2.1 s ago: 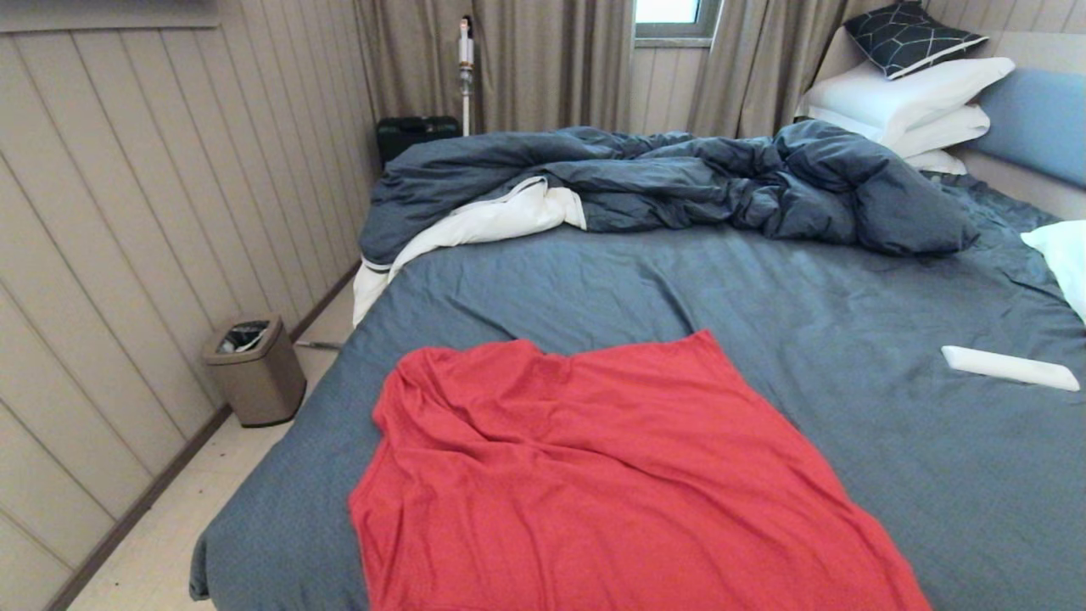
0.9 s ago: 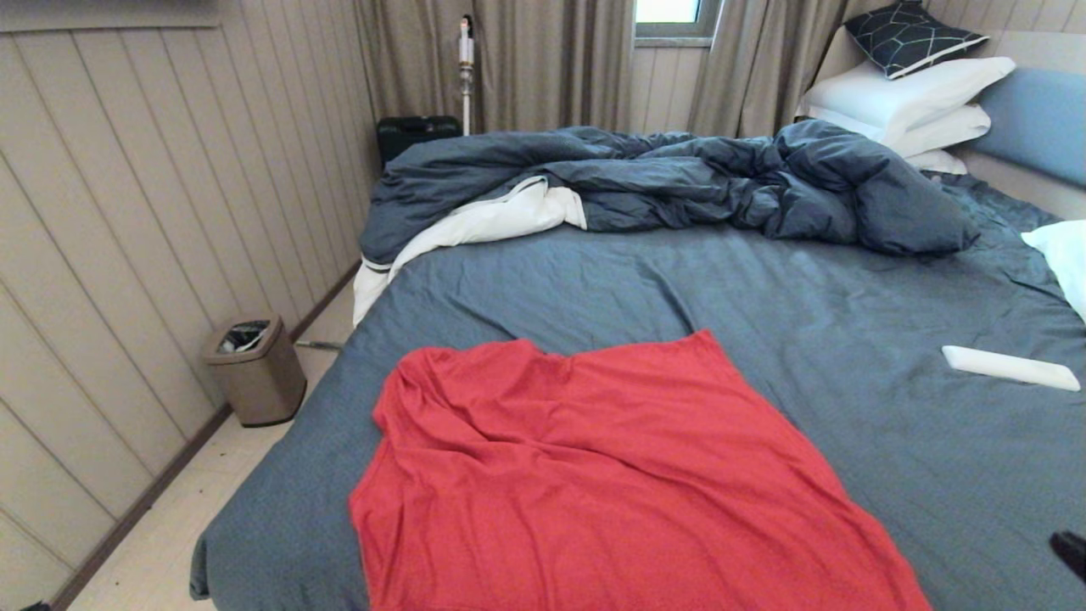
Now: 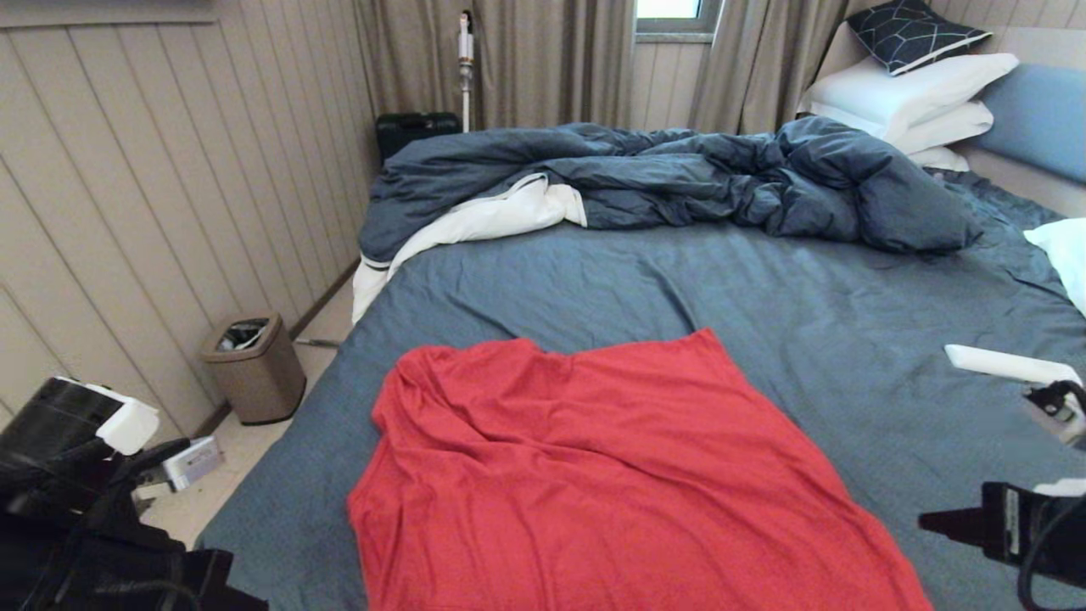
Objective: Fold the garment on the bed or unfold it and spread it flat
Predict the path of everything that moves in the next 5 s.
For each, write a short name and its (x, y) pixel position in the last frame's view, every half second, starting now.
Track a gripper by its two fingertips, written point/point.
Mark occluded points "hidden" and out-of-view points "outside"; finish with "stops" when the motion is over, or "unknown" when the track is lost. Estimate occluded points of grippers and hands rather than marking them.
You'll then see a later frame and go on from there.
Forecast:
robot's left gripper: outside outside (275, 577)/(352, 563) (309, 563)/(388, 547) (347, 525)/(422, 505) (349, 533)/(417, 516) (382, 522)/(384, 522) stops
robot's right gripper: (920, 528)/(949, 537) (896, 520)/(965, 544) (908, 500)/(989, 539) (915, 488)/(1003, 532) (914, 485)/(1004, 529) (911, 485)/(1002, 529) (913, 489)/(1005, 534) (891, 513)/(980, 549) outside outside outside

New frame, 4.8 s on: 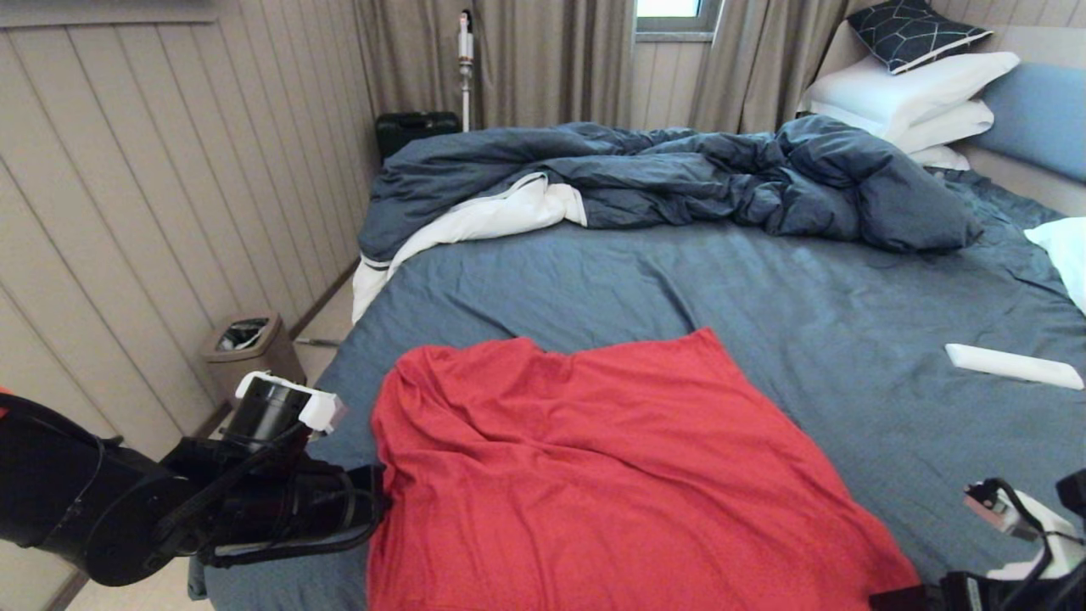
red long-sleeved shirt: (611, 513) (611, 515) (611, 518) (611, 521) (612, 527) (614, 526) (607, 503) (591, 481) (578, 474) stops
robot's left gripper: (380, 518)/(382, 518) (382, 517)/(383, 517) (375, 528)/(376, 527) (337, 576)/(338, 575) (315, 590)/(317, 590) (306, 575)/(308, 575) (310, 522)/(312, 522) (343, 477)/(345, 476) (360, 456)/(361, 456) (356, 459)/(358, 458) (349, 459)/(351, 458)
robot's right gripper: outside outside outside outside outside outside (969, 553)/(971, 554) (925, 480)/(927, 481) (853, 441)/(855, 442) (822, 432)/(839, 440) (812, 423)/(854, 441)

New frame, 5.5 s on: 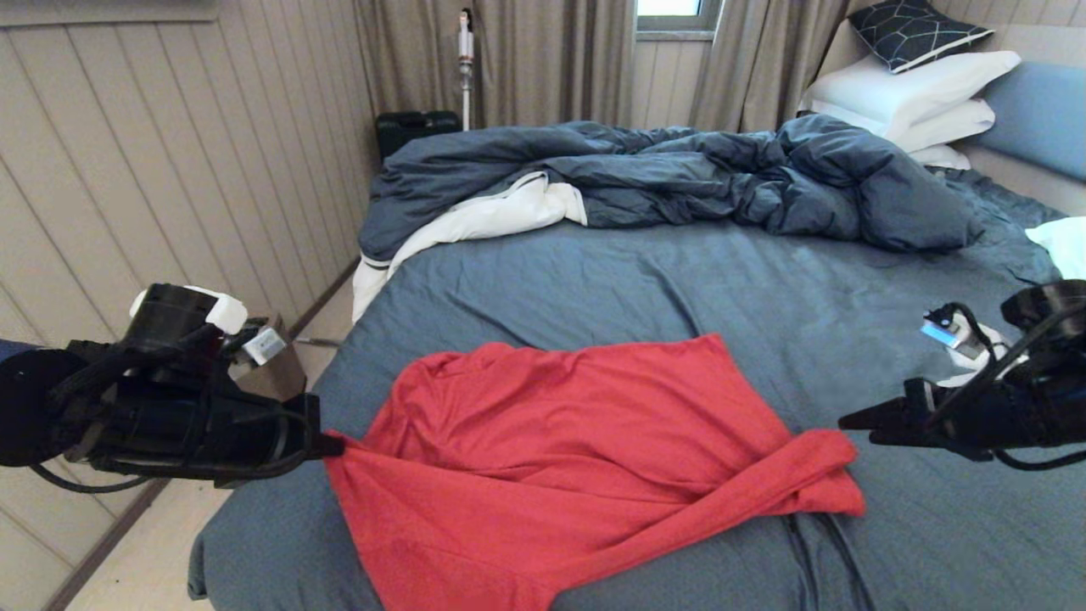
robot's left gripper: (332, 464)/(334, 464) (332, 475)/(350, 468) (301, 515)/(359, 495) outside/(333, 596) outside/(359, 607) outside (335, 604)/(416, 591) outside/(429, 601) outside outside/(462, 609) outside/(463, 609)
robot's right gripper: (840, 432)/(870, 444) (865, 447)/(867, 448) (862, 454)/(864, 454) (874, 441)/(876, 442) (906, 440)/(908, 441) (916, 433)/(918, 435) (918, 424)/(920, 425) (936, 394)/(938, 395) (951, 392)/(952, 393) (961, 389)/(962, 391) (959, 397)/(961, 398)

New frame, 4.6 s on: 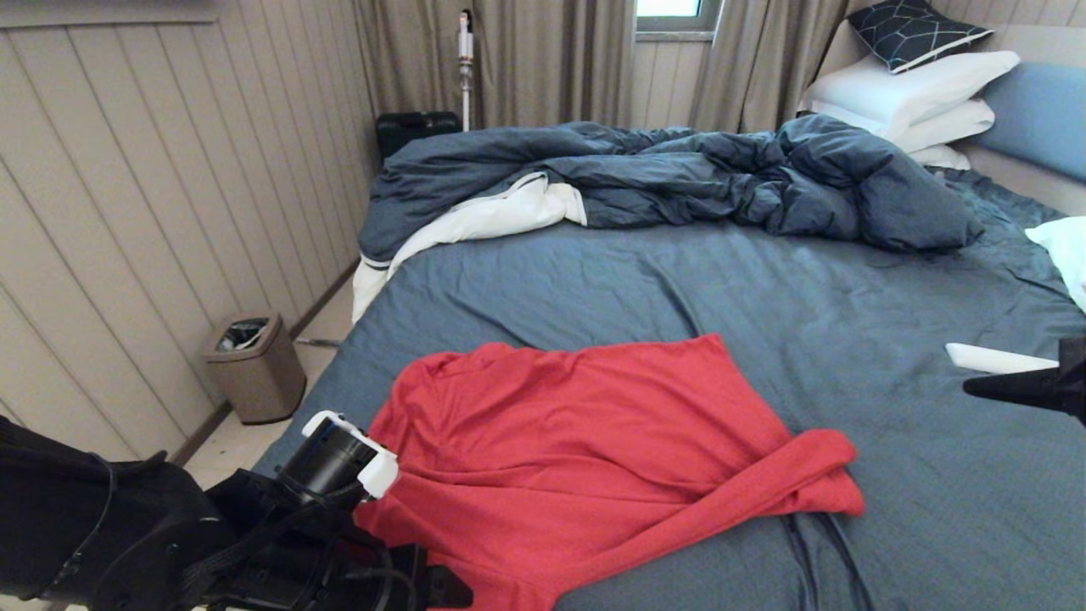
red long-sleeved shirt: (572, 474) (572, 474) (572, 473) (572, 469) (575, 452) (575, 450) (575, 450) (574, 450) (573, 450) (576, 444) (587, 429)
robot's left gripper: outside/(463, 609) outside outside/(463, 609) outside/(463, 609) outside outside (356, 604)/(449, 593) (385, 597)/(456, 591) (411, 605)/(413, 605) (408, 579)/(410, 579) (430, 491)/(432, 491)
robot's right gripper: (960, 393)/(961, 394) (959, 400)/(961, 401) (965, 413)/(967, 414) (966, 415)/(968, 416) (967, 418)/(968, 419) (969, 417)/(971, 418) (969, 430)/(971, 431) (970, 425)/(972, 426) (967, 425)/(969, 426) (963, 432)/(965, 433) (961, 433)/(963, 434)

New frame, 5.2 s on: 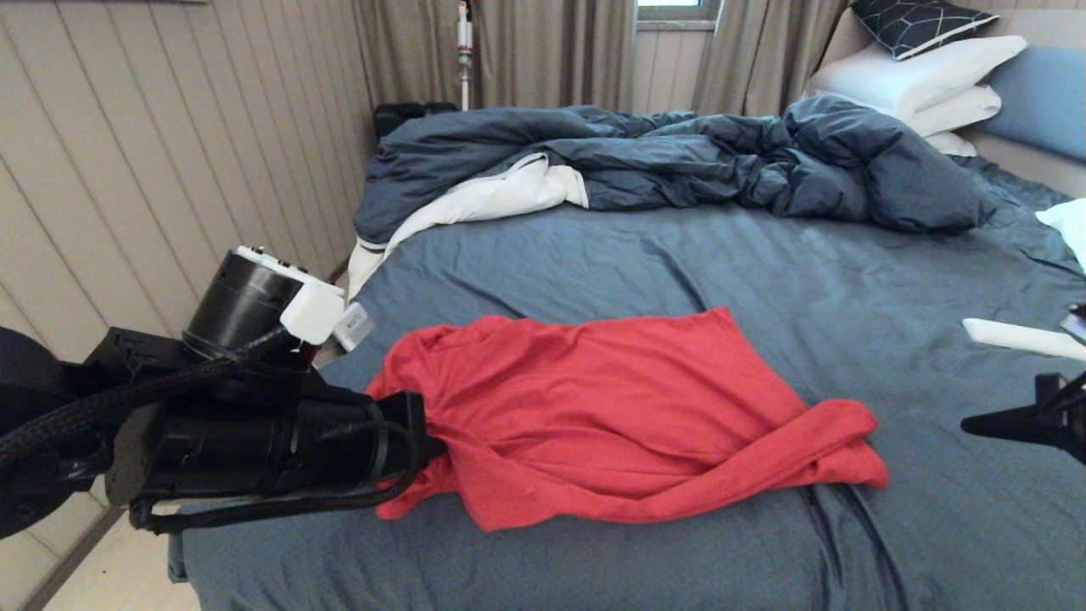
red long-sleeved shirt: (594, 421) (596, 416) (597, 411) (597, 411) (597, 411) (597, 411) (597, 411) (596, 421) (591, 448) stops
robot's left gripper: (430, 463)/(432, 462) (445, 430)/(447, 429) (450, 414)/(456, 412) (418, 416)/(469, 396) (354, 421)/(433, 392) (251, 522)/(257, 523) (194, 537)/(197, 537) (192, 543)/(194, 543) (201, 534)/(203, 533) (237, 542)/(239, 542) (325, 521)/(327, 522)
robot's right gripper: (959, 433)/(960, 434) (949, 433)/(951, 434) (946, 435)/(948, 437) (945, 437)/(947, 439) (952, 445)/(954, 446) (952, 460)/(954, 461) (950, 471)/(953, 471) (951, 473)/(953, 473) (948, 470)/(951, 470) (927, 477)/(929, 478) (891, 471)/(893, 472)

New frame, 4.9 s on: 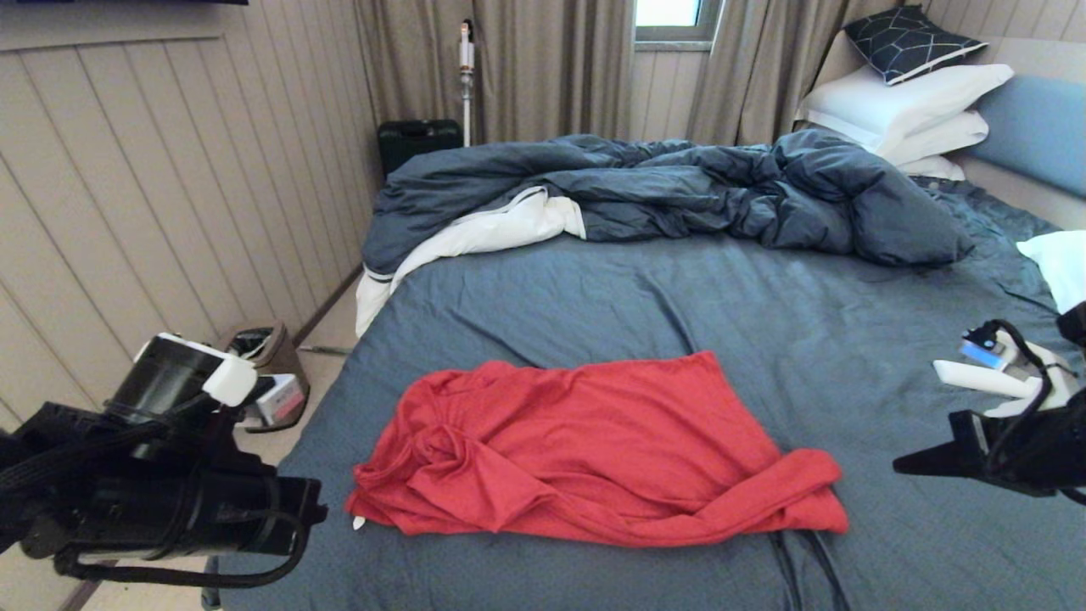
robot's left gripper: (311, 526)/(313, 526) (406, 509)/(408, 510) (421, 510)/(451, 539) (457, 500)/(502, 567) (469, 482)/(515, 557) (483, 492)/(511, 535) (496, 495)/(497, 496) (504, 436)/(505, 437) (494, 414)/(495, 415) (460, 397)/(461, 398) (457, 390)/(470, 409)
robot's right gripper: (894, 474)/(896, 474) (872, 447)/(874, 448) stops

